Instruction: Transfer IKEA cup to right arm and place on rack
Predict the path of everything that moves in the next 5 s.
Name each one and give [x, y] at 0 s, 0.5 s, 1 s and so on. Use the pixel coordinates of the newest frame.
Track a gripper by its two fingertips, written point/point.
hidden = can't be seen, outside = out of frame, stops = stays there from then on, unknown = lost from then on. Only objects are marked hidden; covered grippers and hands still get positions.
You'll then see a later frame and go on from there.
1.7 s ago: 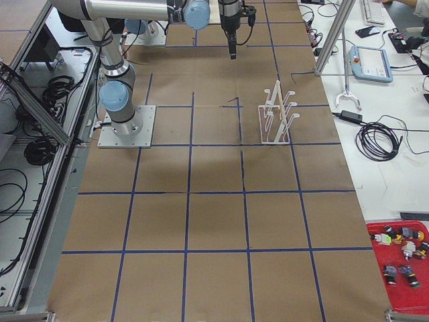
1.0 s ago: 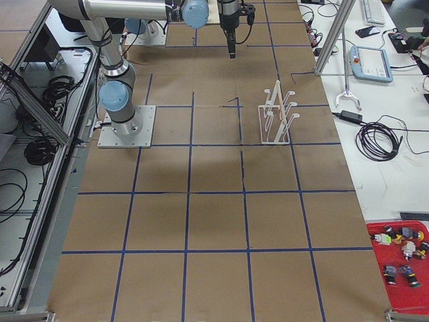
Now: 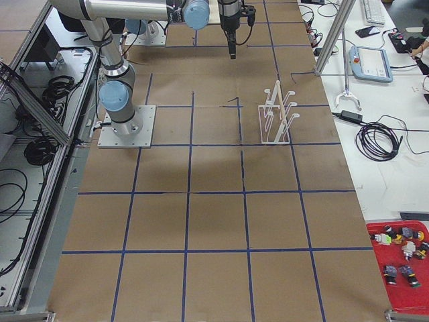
robot's left gripper: outside/[226, 1] outside/[222, 1] outside outside outside/[222, 4] [223, 6]/[223, 14] [223, 9]/[223, 17] [223, 11]/[223, 17] [224, 12]/[224, 12] outside outside
robot's right gripper: [233, 46]/[233, 59] [233, 46]/[234, 59] [233, 45]/[234, 58] [233, 45]/[233, 58] [248, 39]/[246, 55] [254, 30]/[249, 48] [256, 26]/[250, 46] [255, 15]/[249, 35] [251, 11]/[245, 31] [251, 12]/[244, 32] [252, 15]/[242, 33]

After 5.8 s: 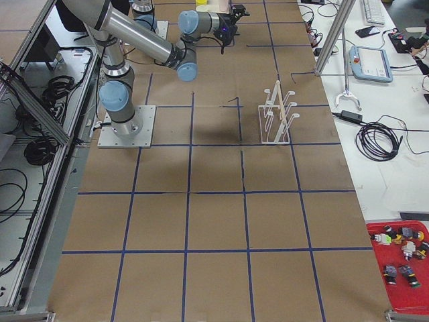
light blue cup: hidden hidden [261, 11] [260, 14] [257, 18] stops
robot's left gripper: outside outside [256, 5]/[256, 5] [251, 17]/[251, 17] stops
robot's right gripper: [249, 16]/[240, 33] [249, 18]/[240, 35] [250, 21]/[240, 37] [249, 23]/[240, 39] [251, 20]/[241, 36] [256, 17]/[246, 33] [262, 16]/[252, 32] [265, 16]/[255, 32] stops

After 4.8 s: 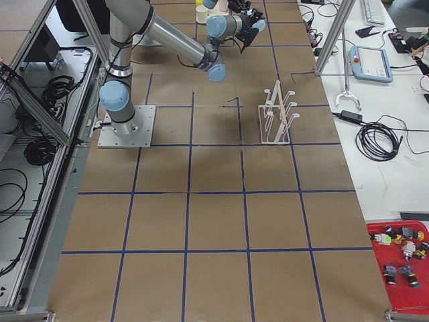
light blue cup: [257, 21] [257, 21] [257, 21] [263, 27] [271, 36] [279, 46] [287, 59] [294, 74] [298, 81] [296, 89] [292, 97]
robot's left gripper: [249, 18]/[249, 18] [253, 17]/[246, 17] [255, 11]/[242, 11] [259, 0]/outside outside [257, 3]/[256, 7] outside/[245, 4] outside outside outside outside
robot's right gripper: [263, 19]/[256, 30] [263, 18]/[256, 29] [263, 18]/[256, 29] [266, 19]/[259, 30] [274, 27]/[270, 41] [283, 40]/[283, 55] [293, 56]/[295, 69] [298, 67]/[302, 78] [303, 74]/[306, 85] [300, 78]/[304, 89] [298, 78]/[302, 92]

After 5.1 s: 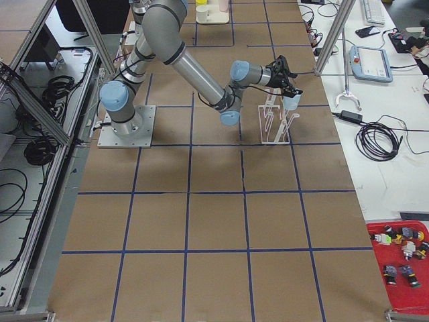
robot's left gripper: outside outside outside/[204, 6] [204, 8]/[204, 15] [203, 10]/[203, 17] [203, 13]/[203, 14] [207, 7]/[207, 7] outside outside outside outside
robot's right gripper: [298, 77]/[302, 92] [298, 75]/[303, 90] [297, 59]/[302, 75] [284, 33]/[286, 54] [271, 18]/[270, 40] [263, 7]/[259, 27] [262, 3]/[258, 23] [262, 5]/[258, 25] [261, 8]/[256, 28] [261, 14]/[255, 33] [264, 18]/[257, 37]

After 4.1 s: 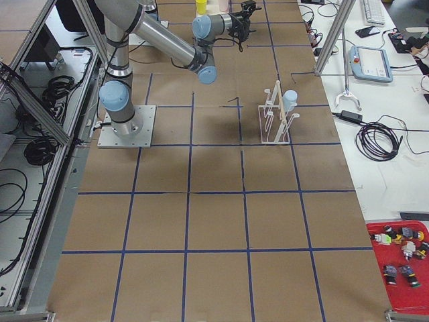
robot's left gripper: outside outside outside outside [266, 13]/[266, 13] [260, 19]/[259, 19] stops
robot's right gripper: [261, 10]/[256, 29] [261, 15]/[255, 33] [264, 19]/[258, 37] [263, 21]/[257, 40] [263, 22]/[257, 40] [264, 22]/[257, 40] [266, 24]/[257, 40] [267, 20]/[258, 35] [270, 19]/[261, 35] [273, 18]/[264, 33] [275, 17]/[266, 33]

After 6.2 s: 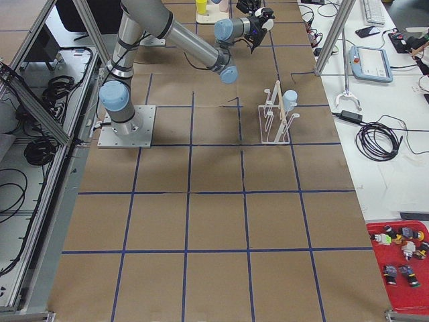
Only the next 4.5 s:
white cup: [265, 19] [267, 22] [269, 24] [271, 26] [281, 37] [291, 51] [299, 74] [302, 91] [302, 101] [302, 108]
robot's left gripper: [259, 18]/[256, 19] [263, 15]/[251, 16] [266, 7]/[252, 8] outside outside [273, 0]/[270, 6] outside/[253, 7] outside outside outside
robot's right gripper: [274, 18]/[268, 29] [274, 18]/[268, 29] [275, 18]/[269, 29] [280, 22]/[275, 34] [290, 29]/[288, 43] [299, 44]/[301, 58] [306, 64]/[310, 75] [313, 86]/[316, 98] [312, 96]/[315, 107] [309, 102]/[312, 113]

